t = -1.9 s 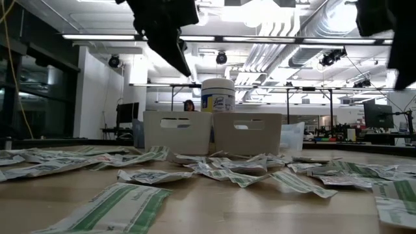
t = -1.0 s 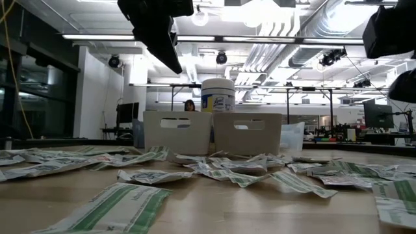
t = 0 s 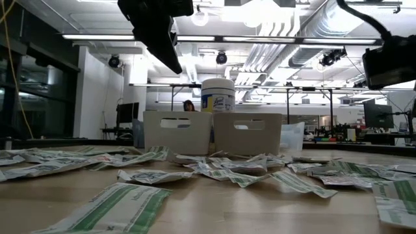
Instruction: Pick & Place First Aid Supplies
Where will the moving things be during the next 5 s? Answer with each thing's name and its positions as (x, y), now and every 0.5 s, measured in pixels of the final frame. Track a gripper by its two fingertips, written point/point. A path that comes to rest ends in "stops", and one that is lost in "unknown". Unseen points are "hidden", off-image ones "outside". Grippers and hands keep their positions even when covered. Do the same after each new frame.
white bandage packet: hidden hidden hidden hidden hidden (298, 89) (270, 86) (251, 105) hidden hidden hidden
robot's left gripper: (179, 71)/(178, 68) (172, 76)/(169, 73) (168, 77)/(165, 74) (168, 77)/(165, 74) (168, 77)/(166, 74) (171, 65)/(169, 63) (155, 51)/(153, 49) (136, 42)/(133, 38) (130, 42)/(127, 38) stops
robot's right gripper: outside outside outside outside (382, 100)/(382, 100) (313, 94)/(313, 94) (270, 86)/(270, 86) (254, 104)/(254, 104) (248, 124)/(248, 124) (250, 124)/(251, 125) (251, 106)/(253, 109)

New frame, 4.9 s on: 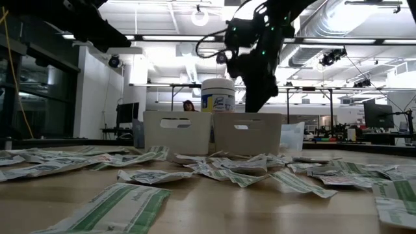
robot's left gripper: (129, 42)/(126, 38) (127, 45)/(123, 42) (126, 45)/(121, 41) (125, 46)/(121, 42) (124, 48)/(119, 44) stops
robot's right gripper: (249, 113)/(251, 115) (283, 98)/(286, 101) (316, 109)/(325, 112) (323, 145)/(338, 149) (323, 153)/(347, 159) (312, 160)/(339, 166) (328, 171)/(348, 175) (337, 176)/(353, 178) (348, 178)/(349, 178) (334, 155)/(334, 155) (321, 129)/(321, 129)

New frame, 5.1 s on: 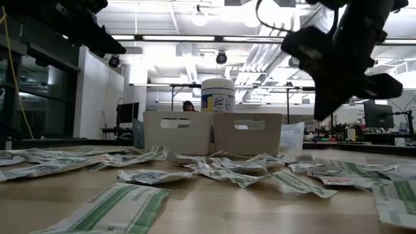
small printed sachet: (315, 157) (314, 159) (313, 160) (314, 157) (315, 155) (315, 156) (316, 156) (312, 156) (304, 156) (297, 156) (312, 153)
robot's left gripper: (124, 49)/(120, 45) (124, 49)/(120, 46) (124, 49)/(120, 45) (120, 55)/(116, 51) (119, 57)/(115, 53) (119, 57)/(115, 53) (119, 57)/(115, 54) (119, 57)/(114, 54) (117, 60)/(112, 57) stops
robot's right gripper: (317, 120)/(317, 120) (306, 109)/(307, 110) (334, 137)/(326, 139) (344, 163)/(332, 160) (342, 168)/(335, 167) (340, 168)/(339, 168) (339, 169)/(336, 168) (335, 170)/(325, 170) (330, 182)/(323, 174) (335, 182)/(331, 178) (339, 181)/(339, 181)

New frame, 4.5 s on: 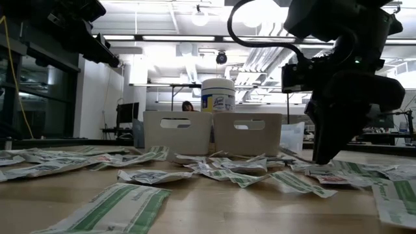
small printed sachet: (297, 156) (312, 153) (326, 151) (289, 114) (251, 76) (225, 51) (218, 44) (217, 46) (217, 47) (214, 53) (211, 59)
robot's left gripper: (117, 60)/(112, 57) (117, 60)/(112, 57) (117, 60)/(112, 57) (127, 60)/(123, 56) (161, 49)/(159, 44) (189, 38)/(190, 31) (209, 46)/(213, 38) (221, 45)/(225, 37) (219, 49)/(221, 45) (220, 48)/(220, 47) (217, 55)/(217, 55)
robot's right gripper: (335, 182)/(331, 178) (339, 181)/(339, 181) (344, 164)/(344, 164) (313, 136)/(313, 136) (258, 86)/(258, 86) (221, 58)/(221, 58) (218, 57)/(218, 57) (218, 59)/(218, 59) (218, 59)/(218, 59) (218, 61)/(218, 61) (228, 61)/(234, 65)

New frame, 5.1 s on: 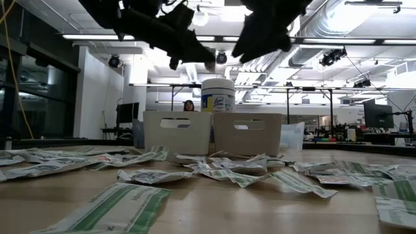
small printed sachet: (210, 60) (187, 86) (172, 112) hidden hidden hidden hidden hidden hidden hidden hidden
robot's left gripper: (213, 58)/(213, 58) (184, 84)/(184, 84) (175, 106)/(175, 106) (174, 109)/(178, 106) (172, 103)/(178, 100) (166, 89)/(168, 87) (164, 81)/(161, 79) (160, 81)/(156, 81) (160, 79)/(154, 78) stops
robot's right gripper: (235, 57)/(242, 62) (252, 50)/(260, 55) (253, 52)/(262, 57) (253, 52)/(262, 57) (257, 55)/(266, 61) (291, 78)/(291, 86) (290, 107)/(300, 120) (280, 117)/(296, 132) (272, 144)/(289, 159) (258, 156)/(276, 168) (274, 167)/(275, 168)

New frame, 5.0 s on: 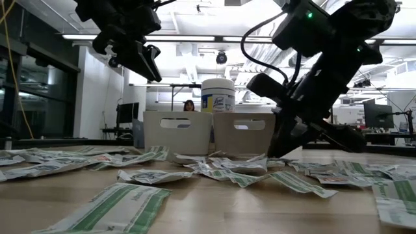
long white bandage packet: (246, 157) (250, 151) (252, 109) (269, 83) (279, 87) (285, 96) (276, 108) hidden hidden hidden hidden
robot's left gripper: (160, 79)/(154, 78) (160, 79)/(154, 78) (160, 79)/(154, 78) (160, 78)/(155, 78) (164, 76)/(158, 75) (165, 75)/(160, 74) stops
robot's right gripper: (274, 167)/(275, 168) (276, 158)/(276, 158) (271, 110)/(271, 110) (293, 83)/(293, 83) (303, 88)/(303, 88) (305, 98)/(305, 98) (285, 107)/(285, 107) (268, 120)/(268, 120) (268, 120)/(268, 120) (267, 119)/(270, 121) (266, 111)/(271, 115)

